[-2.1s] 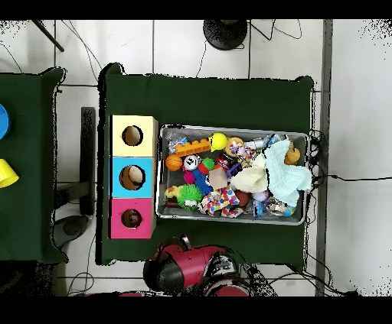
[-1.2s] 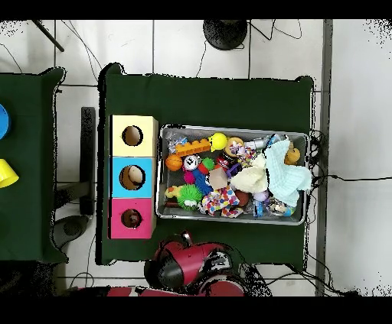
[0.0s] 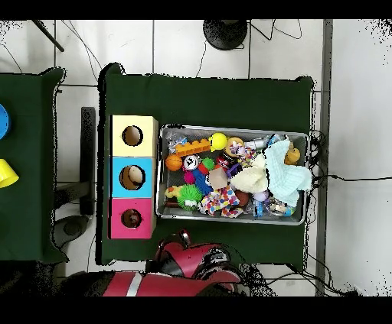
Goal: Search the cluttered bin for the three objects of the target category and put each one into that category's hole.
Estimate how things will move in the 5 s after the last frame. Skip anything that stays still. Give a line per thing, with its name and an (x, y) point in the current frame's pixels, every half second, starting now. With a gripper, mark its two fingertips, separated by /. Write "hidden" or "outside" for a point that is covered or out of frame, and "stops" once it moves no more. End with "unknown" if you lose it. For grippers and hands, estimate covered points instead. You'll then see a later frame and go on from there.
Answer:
gripper: (173, 232)/(183, 227) (177, 226)/(187, 222) (179, 226)/(190, 222) (176, 224)/(188, 220) (173, 220)/(185, 216) (174, 213)/(186, 209) (176, 203)/(187, 200) (173, 195)/(185, 191) (170, 192)/(181, 188) stops

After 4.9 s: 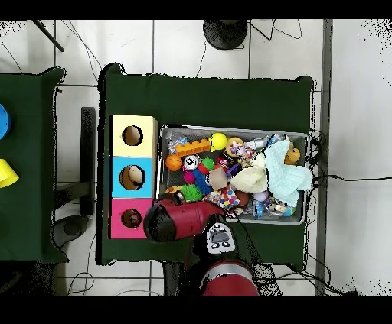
small yellow plush duck: (173, 193) (173, 193) (173, 193) (173, 192) (174, 192) (175, 189) (176, 189) (171, 191) (176, 194) (174, 203) (158, 212)
gripper: (168, 194)/(178, 190) (170, 195)/(180, 191) (170, 195)/(180, 191) (175, 193)/(175, 193) (175, 193)/(175, 193) (176, 189)/(176, 189) (176, 190)/(176, 190) (172, 193)/(172, 193) (177, 195)/(177, 195) (176, 207)/(176, 207) (158, 214)/(158, 214)

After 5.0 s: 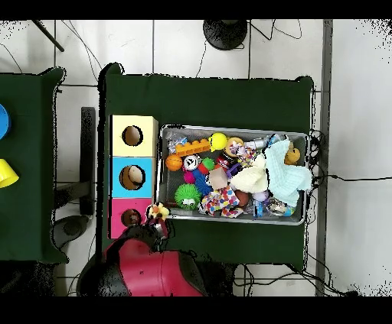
small yellow plush duck: (158, 212) (156, 216) (164, 219) (164, 228) (160, 230) (158, 231) (150, 232) (143, 235) (137, 237) (132, 240) (131, 244)
gripper: (158, 214)/(158, 214) (156, 218)/(156, 218) (164, 222)/(164, 222) (164, 229)/(164, 229) (161, 232)/(161, 232) (159, 232)/(159, 232) (151, 233)/(151, 233) (143, 235)/(143, 235) (136, 240)/(136, 240) (131, 241)/(131, 241) (133, 246)/(133, 246)

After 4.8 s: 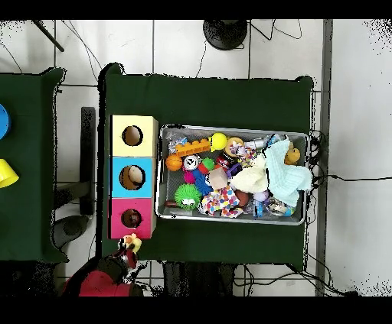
small yellow plush duck: (131, 243) (132, 245) (130, 239) (130, 234) (131, 224) (131, 219) (131, 219) (131, 219) hidden hidden hidden
gripper: (132, 243)/(132, 243) (133, 247)/(133, 247) (131, 241)/(131, 241) (129, 235)/(129, 235) (125, 234)/(137, 231) (127, 233)/(139, 230) (127, 227)/(140, 225) (136, 215)/(149, 215) (142, 206)/(155, 206) (141, 197)/(155, 197) (147, 197)/(161, 197)

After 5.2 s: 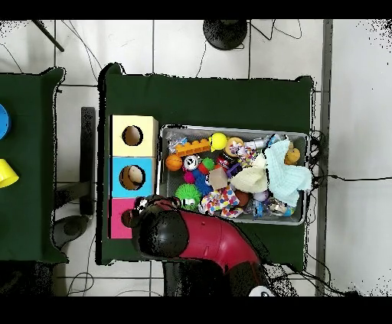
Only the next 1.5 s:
gripper: (150, 197)/(164, 197) (162, 192)/(176, 192) (177, 196)/(190, 195) (194, 203)/(207, 201)

